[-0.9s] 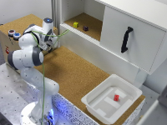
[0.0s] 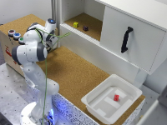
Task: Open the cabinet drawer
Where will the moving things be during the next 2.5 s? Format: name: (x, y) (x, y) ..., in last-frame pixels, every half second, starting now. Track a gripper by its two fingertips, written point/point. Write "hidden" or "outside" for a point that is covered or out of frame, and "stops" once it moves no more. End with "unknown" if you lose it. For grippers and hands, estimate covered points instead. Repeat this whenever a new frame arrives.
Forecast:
gripper: (50, 47)/(44, 42) (50, 49)/(44, 43) (49, 48)/(45, 44) (48, 47)/(47, 45) (49, 47)/(47, 45) (50, 48)/(49, 46)

